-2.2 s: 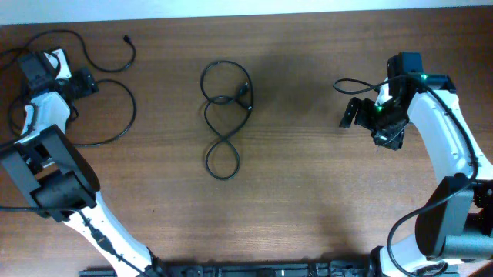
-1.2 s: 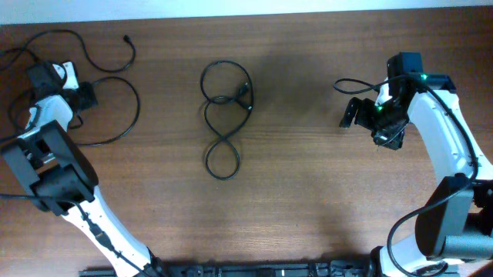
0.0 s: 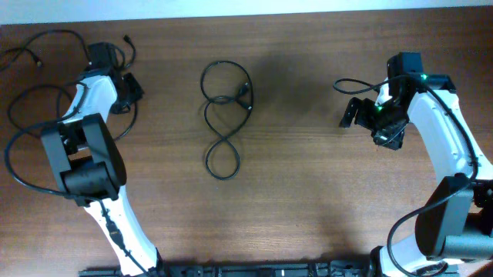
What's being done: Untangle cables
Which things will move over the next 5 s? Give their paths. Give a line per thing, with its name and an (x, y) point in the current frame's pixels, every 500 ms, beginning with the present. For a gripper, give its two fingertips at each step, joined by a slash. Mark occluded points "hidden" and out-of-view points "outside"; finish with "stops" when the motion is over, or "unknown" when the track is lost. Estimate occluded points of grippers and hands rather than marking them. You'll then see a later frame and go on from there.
black cable with gold plug: (72, 112) (68, 114) (60, 118) (51, 123) (49, 125) (49, 125) (55, 117) (67, 99) (69, 95) stops
robot's left gripper: (127, 101)/(137, 96) (127, 99)/(127, 99) (98, 93)/(98, 93) (64, 116)/(74, 106) (27, 164)/(37, 143) (47, 165)/(53, 154) (59, 149)/(60, 149) (75, 126)/(75, 126) (62, 137)/(62, 128) (119, 84)/(130, 69) (205, 102)/(239, 103)

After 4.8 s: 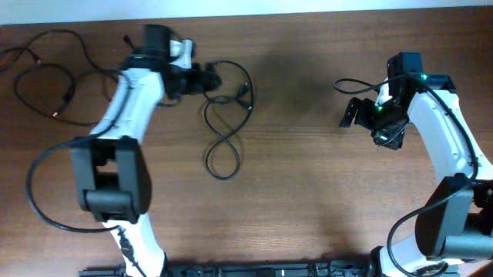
black figure-eight cable: (226, 115) (225, 117) (224, 117) (224, 117) (224, 117) (233, 113) (213, 43) (80, 84) (51, 120) (47, 147) (55, 148)
robot's left gripper: (193, 89)/(223, 83) (204, 114)/(236, 118) (212, 117)/(237, 119) (218, 82)/(242, 102) (217, 94)/(227, 102) (226, 96)/(226, 96) (178, 23)/(178, 23) (26, 76)/(26, 76) (5, 107)/(5, 107) (3, 127)/(3, 127) (13, 147)/(13, 147)

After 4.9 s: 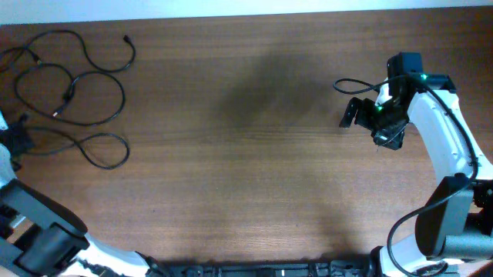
black figure-eight cable: (57, 148) (49, 150) (50, 153) stops
robot's left gripper: (17, 144)/(17, 144) outside/(1, 148) (6, 144)/(32, 133) (62, 85)/(79, 78) (186, 103)/(217, 104) (194, 105)/(227, 110) stops
robot's right gripper: (342, 125)/(374, 141) (342, 125)/(374, 141) (342, 125)/(374, 141) (342, 125)/(374, 141) (342, 125)/(374, 141) (336, 126)/(367, 144) (376, 174)/(420, 187) (371, 196)/(414, 205) (370, 180)/(414, 186) (340, 168)/(379, 157) (341, 155)/(381, 149)

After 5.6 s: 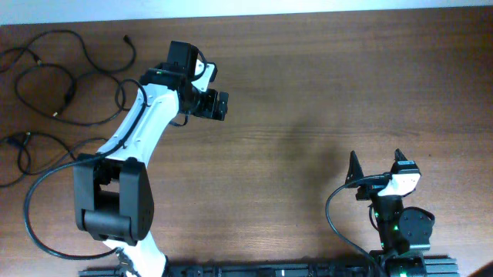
robot's left gripper: (194, 106)/(226, 110) (194, 106)/(226, 110) (194, 106)/(226, 110) (194, 106)/(226, 110) (178, 138)/(214, 145) (156, 169)/(197, 179) (146, 158)/(188, 165) (136, 159)/(178, 160) (128, 162)/(169, 158) stops

